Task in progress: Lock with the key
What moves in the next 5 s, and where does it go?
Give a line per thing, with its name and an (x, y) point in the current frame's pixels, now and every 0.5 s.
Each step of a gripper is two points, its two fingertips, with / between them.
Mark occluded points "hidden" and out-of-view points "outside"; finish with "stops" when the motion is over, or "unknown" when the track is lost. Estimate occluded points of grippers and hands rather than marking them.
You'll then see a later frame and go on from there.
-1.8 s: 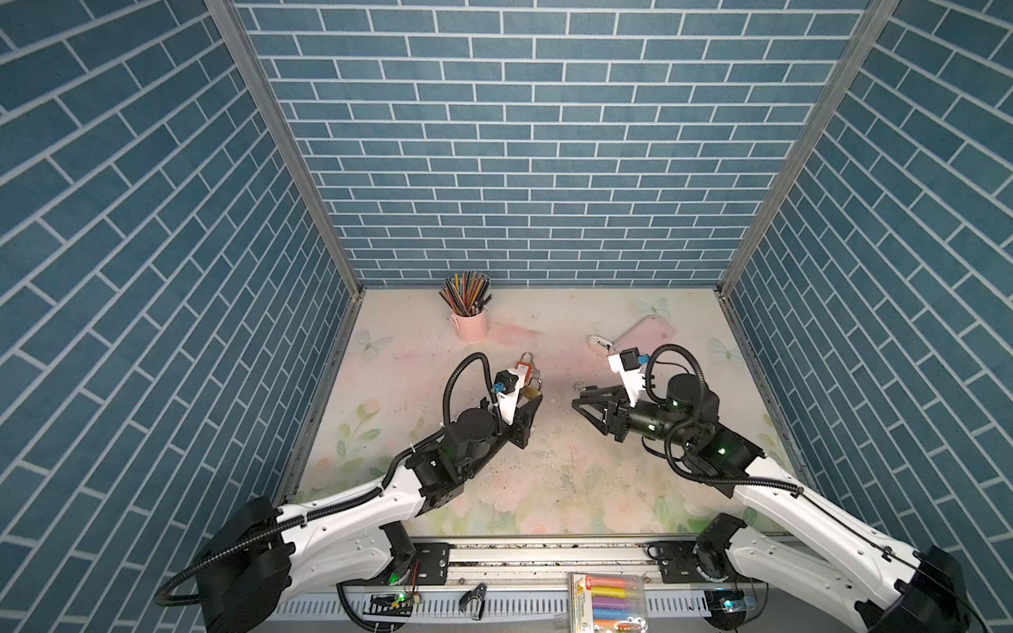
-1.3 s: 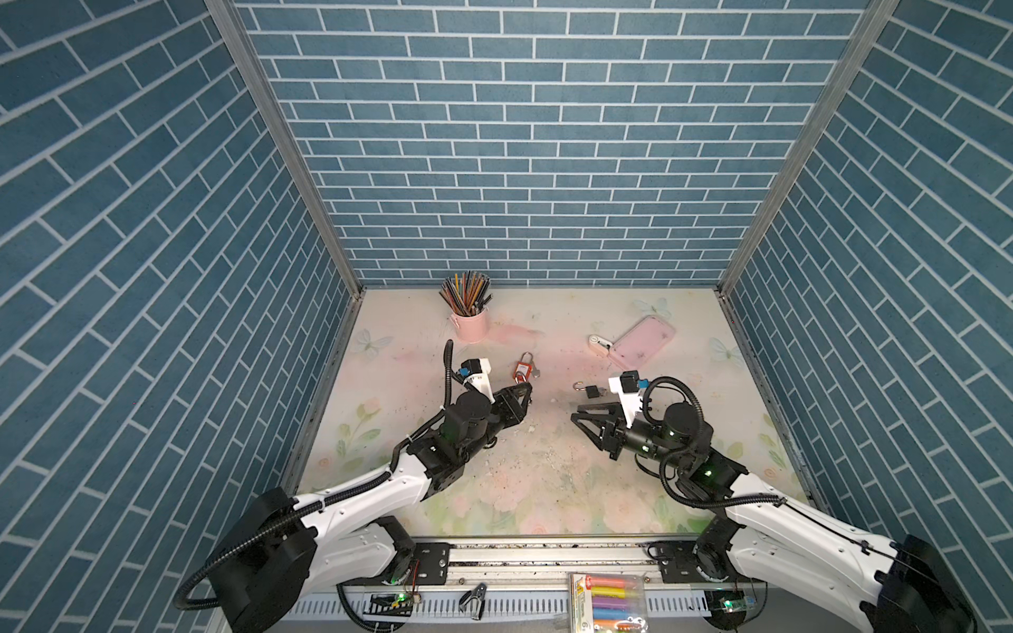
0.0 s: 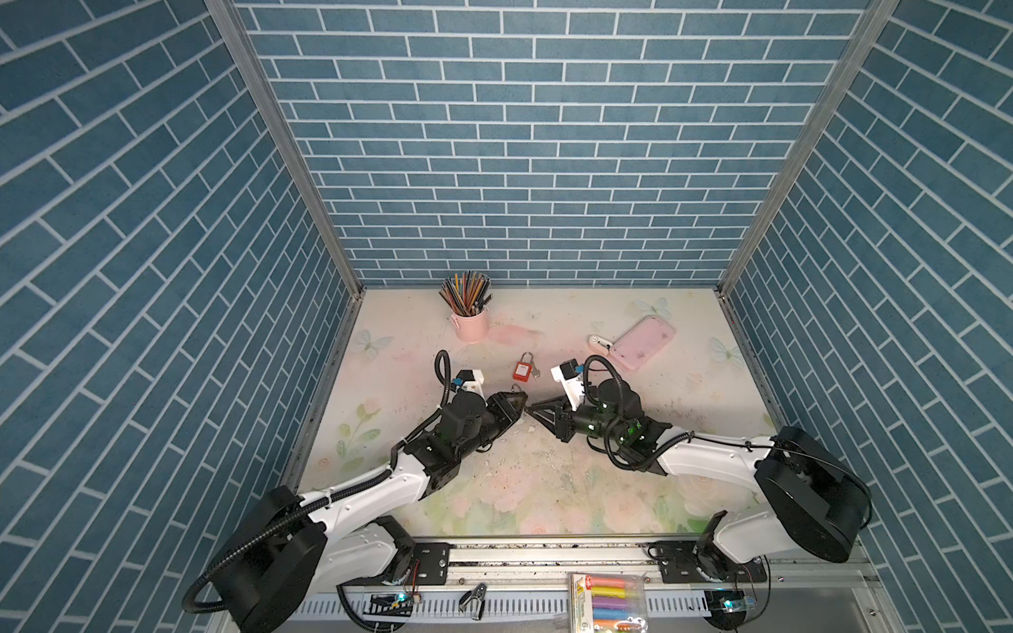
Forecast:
brass padlock: (516, 394) (515, 394) (514, 394) (510, 393) (495, 385) hidden hidden hidden hidden hidden hidden
small metal key: (527, 410) (526, 409) (525, 408) (522, 408) (509, 400) (509, 400) (515, 406) stops
robot's left gripper: (517, 402)/(524, 395) (517, 403)/(525, 395) (516, 402)/(524, 395) (514, 402)/(522, 394) (486, 388)/(492, 378) (498, 392)/(508, 384) stops
robot's right gripper: (528, 410)/(532, 407) (527, 409)/(530, 407) (527, 406)/(527, 406) (526, 407)/(527, 407) (534, 426)/(534, 426) (526, 412)/(529, 409) (518, 411)/(523, 407) (513, 408)/(516, 405) stops

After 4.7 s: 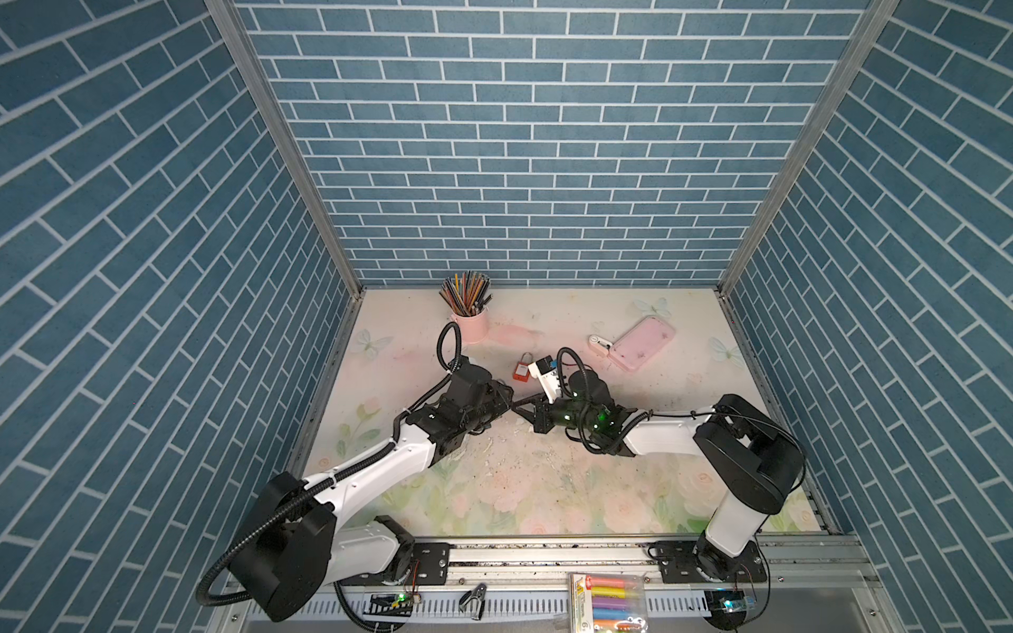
small metal key: (511, 407) (508, 410) (508, 410) (521, 438) (568, 424) (577, 436) (584, 445) (583, 447) (581, 449) (571, 450) (563, 460)
robot's left gripper: (500, 398)/(511, 390) (495, 402)/(505, 393) (494, 403)/(504, 393) (461, 366)/(470, 355) (533, 431)/(548, 429) (545, 458)/(560, 459) (544, 463)/(559, 465) (541, 461)/(556, 463) (533, 457)/(555, 459) (506, 392)/(533, 391) (493, 382)/(521, 381)
robot's right gripper: (511, 407)/(512, 406) (508, 410)/(508, 409) (511, 414)/(512, 414) (528, 443)/(528, 443) (573, 431)/(574, 431) (590, 447)/(591, 447) (589, 450)/(590, 450) (588, 452)/(589, 452) (587, 455)/(588, 455) (576, 454)/(576, 454) (568, 466)/(569, 466)

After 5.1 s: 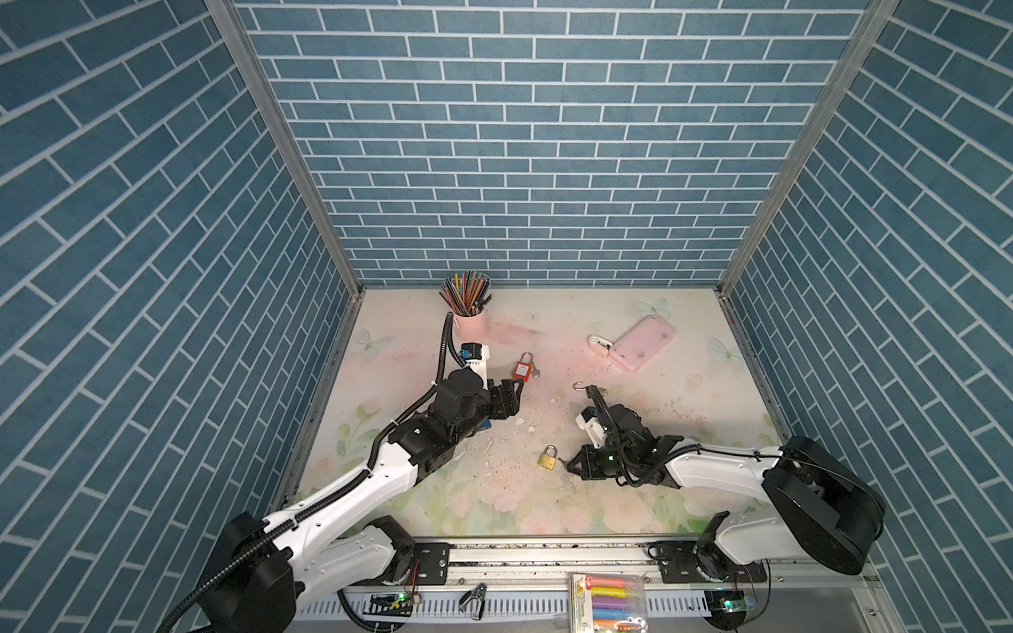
robot's left gripper: (493, 381)/(521, 381) (494, 379)/(522, 379) (494, 380)/(523, 379) (494, 380)/(522, 379) (506, 375)/(535, 379) (519, 384)/(549, 390) (509, 391)/(541, 395) (503, 391)/(536, 394) (506, 390)/(538, 392) (506, 390)/(538, 391) (541, 373)/(573, 382)
robot's right gripper: (568, 467)/(569, 467) (564, 465)/(565, 465) (560, 465)/(567, 465) (564, 446)/(576, 446) (616, 388)/(639, 393) (604, 384)/(626, 390) (581, 370)/(599, 374) (581, 381)/(599, 385) (577, 392)/(594, 395) (575, 384)/(592, 386) (622, 383)/(642, 390)

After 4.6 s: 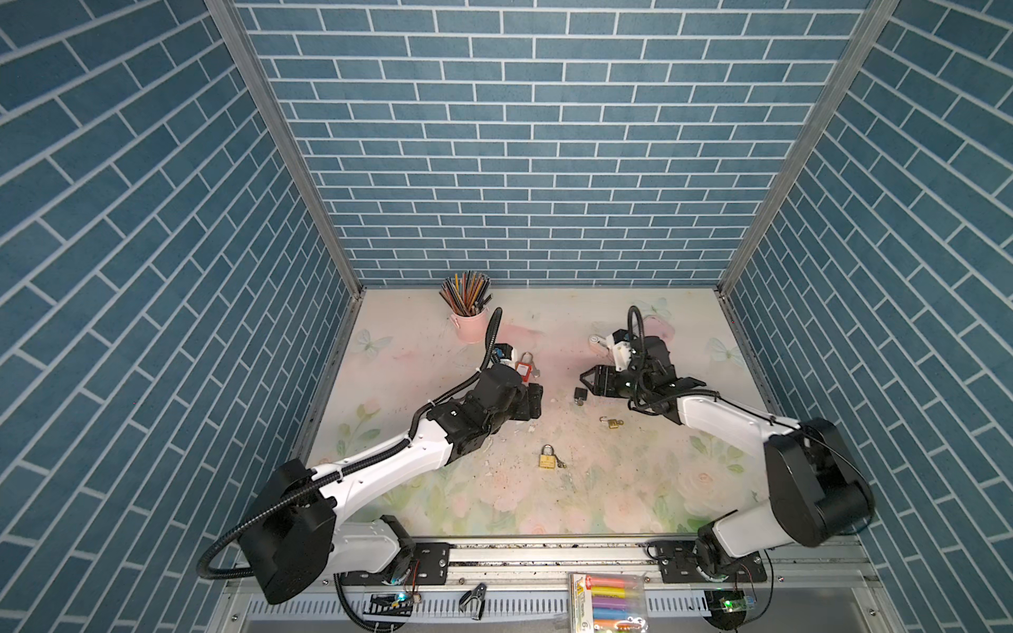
black padlock: (581, 394) hidden hidden hidden hidden hidden (570, 394) (573, 407) stops
robot's left gripper: (508, 388)/(541, 389) (550, 375)/(581, 385) (569, 386)/(596, 398) (570, 395)/(591, 404) (575, 393)/(592, 400) (576, 393)/(587, 398) (558, 385)/(569, 393) (561, 409)/(566, 423) stops
robot's right gripper: (582, 377)/(599, 379) (626, 388)/(647, 397) (634, 392)/(654, 401) (634, 392)/(654, 401) (634, 392)/(654, 401) (633, 392)/(652, 401) (624, 384)/(640, 389) (588, 403)/(598, 399) (586, 411)/(594, 407) (580, 416)/(587, 415) (579, 412)/(585, 412)

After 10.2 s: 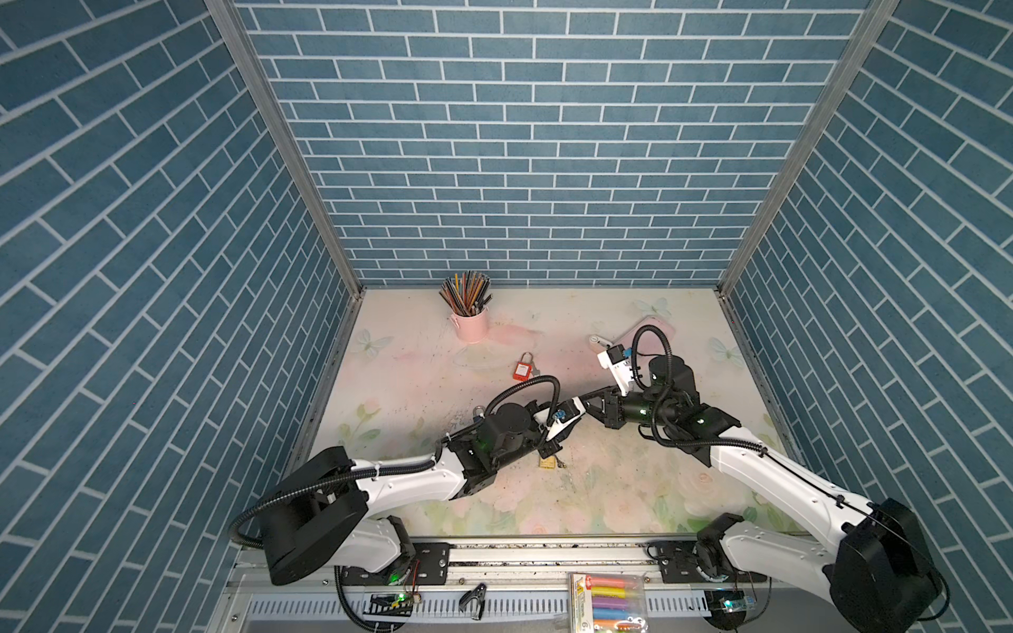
robot's left gripper: (571, 404)/(579, 418) (570, 403)/(578, 416) (571, 401)/(579, 415) (573, 400)/(581, 413) (572, 398)/(581, 412) (572, 393)/(584, 410) (573, 394)/(583, 408) (569, 393)/(579, 404) (521, 375)/(532, 374) (525, 398)/(531, 390) (527, 398)/(533, 390)
robot's right gripper: (575, 402)/(577, 401) (575, 399)/(577, 398) (576, 397)/(577, 397) (577, 396)/(578, 396) (577, 395)/(578, 394) (576, 396)/(577, 395) (575, 394)/(576, 393) (579, 392)/(584, 390) (604, 392)/(613, 389) (562, 401)/(568, 398) (540, 404)/(544, 401)

